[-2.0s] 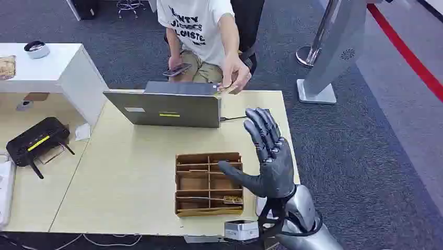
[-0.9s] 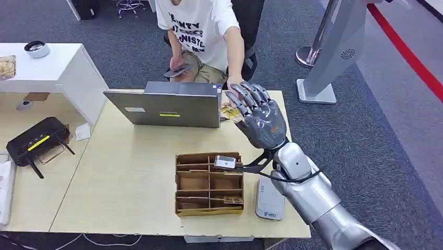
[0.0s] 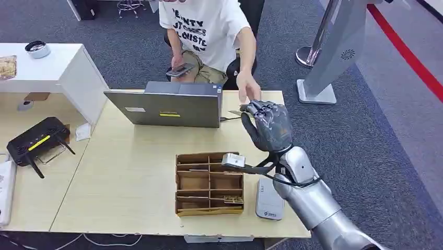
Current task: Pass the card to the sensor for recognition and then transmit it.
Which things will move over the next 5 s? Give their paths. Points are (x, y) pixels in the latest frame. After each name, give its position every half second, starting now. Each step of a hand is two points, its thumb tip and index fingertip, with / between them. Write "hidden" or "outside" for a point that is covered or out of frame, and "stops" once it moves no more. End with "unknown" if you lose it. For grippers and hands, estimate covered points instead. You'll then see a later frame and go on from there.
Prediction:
yellow picture card: (239, 114) (230, 132) (269, 161) (285, 179) (280, 188) (273, 194) (268, 199) stops
dark smartphone: (181, 70) (183, 69) (186, 70) stops
robot hand: (244, 115)/(242, 107) (244, 126)/(244, 120) (281, 156)/(280, 151) (296, 174)/(297, 169) (290, 183)/(291, 177) (283, 188)/(284, 182) (277, 192)/(278, 185) stops
human hand on the right: (242, 101)/(251, 102) (198, 59)/(198, 65) (193, 66)/(192, 74) (194, 70)/(191, 78) stops

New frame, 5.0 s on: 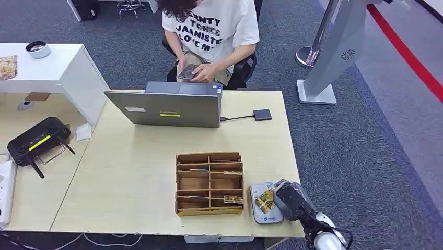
yellow picture card: (267, 200) (267, 199) (267, 193) (267, 189) (266, 190) (301, 160) (304, 149) (279, 132) (232, 99) (225, 87) (231, 84)
robot hand: (276, 193)/(276, 185) (276, 192)/(276, 184) (276, 186)/(276, 180) (275, 183)/(276, 176) (274, 184)/(275, 177) (312, 163)/(312, 157) (318, 155)/(318, 148) (290, 138)/(290, 130) (237, 103)/(235, 95) (227, 92)/(226, 83) (232, 89)/(231, 79)
human hand on the left: (183, 69)/(179, 73) (182, 70)/(179, 73) (183, 70)/(179, 73) (191, 69)/(181, 73) stops
human hand on the right: (192, 73)/(191, 80) (192, 73)/(191, 80) (192, 73)/(191, 80) (192, 73)/(191, 80) (192, 73)/(191, 80) (192, 73)/(191, 80) (193, 73)/(192, 80) (196, 74)/(195, 82) (204, 57)/(202, 64) (220, 65)/(228, 72) (228, 73)/(237, 77)

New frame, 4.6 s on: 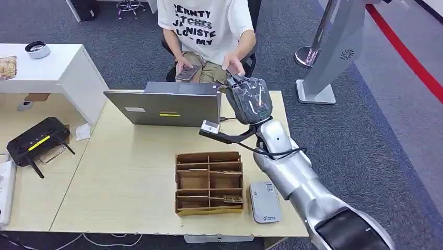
yellow picture card: (226, 86) (233, 83) (239, 81) (208, 52) (196, 49) stops
robot hand: (228, 90)/(226, 82) (233, 89)/(232, 79) (239, 87)/(237, 75) (233, 124)/(236, 83) (261, 147)/(244, 117) (244, 176)/(242, 130) (211, 199)/(220, 146) (215, 192)/(214, 170) (222, 189)/(220, 172) (225, 194)/(227, 158) (228, 192)/(229, 162)
human hand on the left: (192, 67)/(179, 74) (192, 67)/(179, 74) (192, 67)/(179, 74) (191, 67)/(179, 74) (190, 68)/(179, 74) (185, 69)/(179, 74) stops
human hand on the right: (224, 68)/(234, 75) (229, 74)/(238, 78) (235, 80)/(242, 81) (207, 54)/(209, 59) (192, 52)/(193, 58) stops

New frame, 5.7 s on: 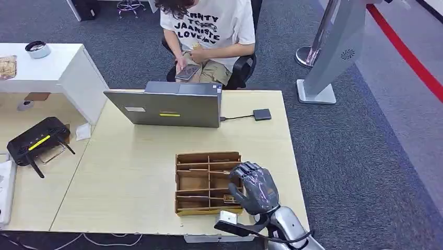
yellow picture card: (233, 173) (233, 173) (233, 173) (233, 173) (233, 173) (233, 173) (235, 172) (237, 166) (250, 154) (270, 146) (274, 146)
robot hand: (231, 186)/(231, 175) (231, 183)/(231, 171) (231, 181)/(231, 168) (230, 179)/(230, 164) (227, 179)/(226, 161) (230, 179)/(228, 162) (232, 174)/(232, 163) (235, 169)/(235, 162) (249, 160)/(249, 153) (269, 152)/(270, 146) (273, 152)/(275, 147)

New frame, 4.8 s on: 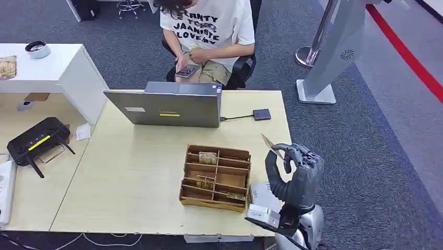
yellow picture card: (272, 146) (277, 146) (273, 134) (267, 120) (261, 106) (246, 91) (234, 88) (224, 89) (213, 90) (210, 90) hidden
robot hand: (271, 153)/(273, 147) (276, 152)/(277, 147) (272, 140)/(273, 135) (265, 126)/(266, 120) (259, 111)/(260, 105) (244, 95)/(244, 88) (234, 92)/(233, 85) (225, 94)/(222, 85) (216, 95)/(212, 86) (211, 98)/(207, 79) (208, 113)/(209, 79)
human hand on the left: (179, 69)/(178, 73) (183, 69)/(178, 72) (185, 69)/(178, 72) (187, 69)/(178, 73) (189, 68)/(178, 73) (188, 69)/(177, 73) (185, 69)/(177, 73) (182, 69)/(177, 73) stops
human hand on the right: (190, 51)/(191, 57) (190, 51)/(191, 57) (190, 51)/(191, 57) (190, 52)/(191, 57) (190, 52)/(191, 57) (201, 51)/(201, 55) (209, 58)/(211, 62) (216, 67)/(220, 70) (222, 76)/(229, 79) (225, 74)/(233, 76) (221, 62)/(227, 65)

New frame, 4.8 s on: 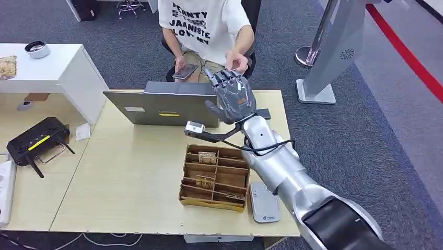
robot hand: (207, 103)/(204, 68) (210, 129)/(217, 94) (251, 170)/(212, 144) (249, 193)/(193, 176) (240, 199)/(182, 186) (238, 200)/(181, 189) (236, 200)/(180, 190) (230, 201)/(179, 194) (224, 201)/(178, 198) stops
human hand on the right: (228, 67)/(237, 70) (211, 54)/(211, 58) (197, 48)/(194, 54) (194, 47)/(189, 52) stops

